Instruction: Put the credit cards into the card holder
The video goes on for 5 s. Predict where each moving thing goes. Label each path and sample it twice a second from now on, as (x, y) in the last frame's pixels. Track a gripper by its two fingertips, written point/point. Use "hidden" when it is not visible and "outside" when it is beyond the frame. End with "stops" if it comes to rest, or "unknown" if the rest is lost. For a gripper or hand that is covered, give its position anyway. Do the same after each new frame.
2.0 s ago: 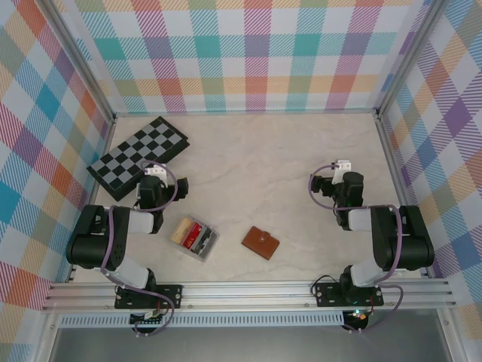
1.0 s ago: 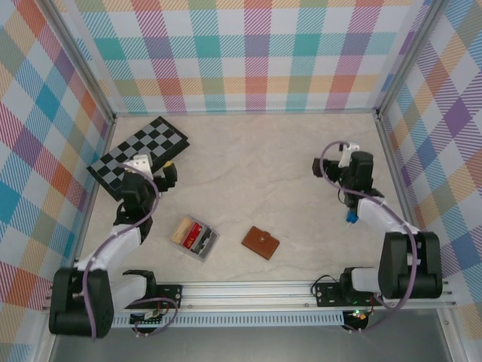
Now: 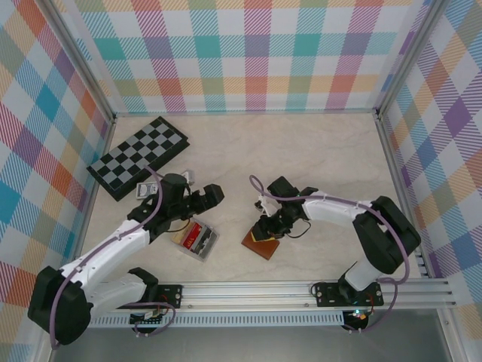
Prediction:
brown leather card holder: (261, 243) (265, 235) (272, 230) (273, 230) (274, 229) (276, 227) (276, 227) (275, 227) (271, 228) (268, 230) (265, 231)
robot's left gripper: (203, 204)/(222, 194) (219, 211)/(237, 203) (244, 219)/(258, 213) (254, 225)/(265, 219) (261, 225)/(267, 221) (264, 222)/(266, 221) (265, 221)/(266, 220) (265, 221)/(265, 221) (259, 228)/(259, 227) (254, 225)/(259, 224) (216, 204)/(237, 199)
robot's right gripper: (254, 240)/(260, 239) (261, 228)/(267, 231) (276, 214)/(283, 217) (279, 231)/(284, 232) (279, 232)/(283, 234) (280, 228)/(287, 229) (271, 227)/(282, 227) (278, 223)/(282, 222) (293, 221)/(296, 221) (291, 226)/(299, 226) (264, 203)/(279, 203)

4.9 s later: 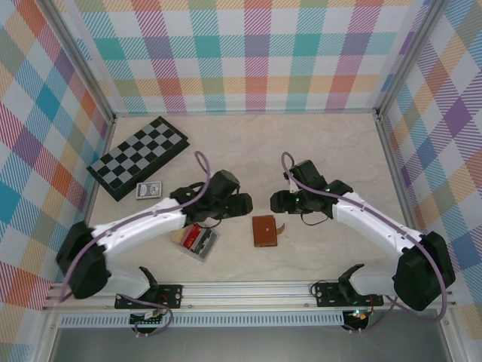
clear plastic box of cards: (194, 238) (195, 237) (196, 236) (203, 227) (218, 207) (245, 184) (252, 179) (259, 180) (269, 186) (274, 188) (274, 188)
black credit card: (203, 241) (203, 240) (204, 240) (210, 231) (225, 212) (249, 191) (254, 186) (258, 187) (264, 190) stops
robot's left gripper: (230, 209)/(248, 206) (163, 240)/(182, 224) (180, 252)/(198, 233) (193, 245)/(210, 226) (204, 220)/(223, 204) (230, 193)/(250, 182) (232, 184)/(251, 172) (241, 179)/(257, 167) (264, 173)/(279, 163) (264, 171)/(282, 163) (243, 177)/(259, 170)
robot's right gripper: (273, 206)/(287, 206) (226, 210)/(241, 208) (217, 217)/(232, 215) (222, 211)/(233, 211) (244, 201)/(256, 203) (267, 194)/(280, 199) (265, 167)/(277, 173) (264, 177)/(271, 182) (269, 193)/(276, 200) (281, 187)/(291, 194) (289, 171)/(301, 172)

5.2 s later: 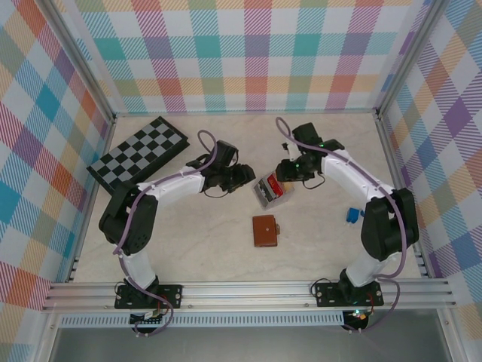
black credit card: (267, 192) (267, 192) (267, 192) (268, 191) (269, 190) (270, 190) (271, 190) (272, 189) (273, 189) (274, 187) (274, 185)
robot's left gripper: (243, 184)/(253, 178) (232, 199)/(242, 193) (230, 197)/(239, 190) (229, 196)/(238, 190) (229, 196)/(238, 190) (229, 197)/(239, 190) (230, 197)/(239, 190) (230, 197)/(239, 190) (230, 198)/(240, 191) (231, 198)/(240, 191) (236, 194)/(246, 186)
robot's right gripper: (279, 177)/(289, 177) (262, 190)/(270, 187) (263, 191)/(271, 186) (267, 187)/(274, 183) (269, 185)/(274, 182) (270, 185)/(274, 182) (271, 186)/(276, 182) (273, 184)/(277, 181) (275, 183)/(278, 181) (274, 183)/(274, 183) (275, 178)/(275, 178)

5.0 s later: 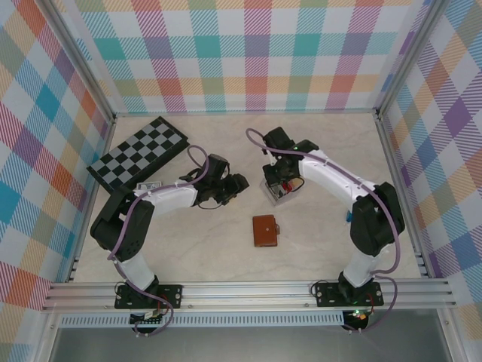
black credit card: (274, 185) (282, 161) (273, 158) (274, 155) (277, 162) (280, 170) (280, 193) (278, 222) (279, 223) (277, 222) (273, 216)
robot's left gripper: (235, 194)/(246, 186) (254, 171)/(262, 158) (270, 159)/(271, 154) (271, 153)/(271, 153) (270, 148)/(270, 148) (270, 154)/(271, 152) (238, 188)/(248, 179) (243, 215)/(256, 209) (252, 227)/(266, 222) (255, 225)/(270, 218) (253, 220)/(269, 214)
robot's right gripper: (275, 178)/(275, 178) (287, 159)/(287, 159) (281, 156)/(281, 156) (283, 154)/(285, 157) (278, 153)/(280, 156) (279, 154)/(279, 154) (278, 210)/(278, 210) (282, 223)/(282, 223) (280, 224)/(280, 224) (277, 222)/(277, 222) (274, 216)/(274, 216)

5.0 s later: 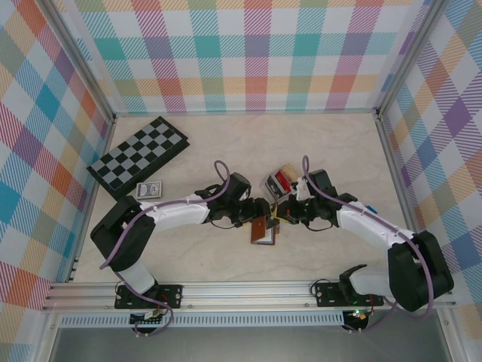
brown leather card holder: (264, 229) (263, 229) (262, 229) (258, 230) (253, 231) (249, 233) (250, 232) (254, 230) (255, 227) stops
black credit card: (273, 216) (269, 216) (267, 214) (266, 215) (265, 221) (266, 224) (268, 223) (273, 223) stops
robot's left gripper: (253, 220)/(269, 214) (257, 219)/(264, 216) (259, 216)/(259, 216) (249, 216)/(249, 216) (228, 220)/(228, 220) (225, 225)/(229, 223) (230, 226)/(230, 226) (234, 224)/(234, 224) stops
robot's right gripper: (274, 216)/(274, 216) (271, 216)/(271, 216) (269, 214)/(269, 214) (270, 214)/(270, 214) (267, 223)/(267, 223) (267, 223)/(267, 223) (272, 224)/(272, 224) (274, 223)/(274, 223) stops

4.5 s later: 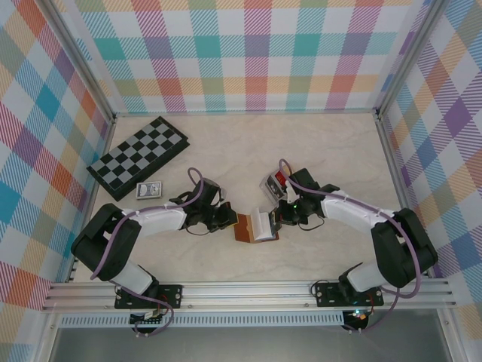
brown leather card holder: (256, 227) (257, 226) (258, 225) (260, 225) stops
black credit card: (275, 221) (274, 219) (273, 218) (274, 216) (274, 216) hidden (266, 224) (266, 224) (268, 221) (271, 216) (267, 215)
robot's left gripper: (237, 222)/(237, 222) (237, 222)/(237, 222) (238, 222)/(238, 222) (240, 222)/(241, 222) (243, 221)/(244, 221) (246, 219)/(246, 219) (246, 219)/(246, 219) (233, 220)/(244, 214) (244, 223)/(251, 220) (246, 221)/(247, 221) (242, 222)/(246, 221)
robot's right gripper: (276, 221)/(276, 221) (276, 221)/(276, 221) (274, 218)/(274, 218) (274, 216)/(276, 216) (274, 216)/(275, 216) (271, 215)/(272, 215) (264, 223)/(264, 223) (264, 223)/(264, 223) (265, 223)/(265, 223) (266, 218)/(266, 218) (271, 213)/(271, 213)

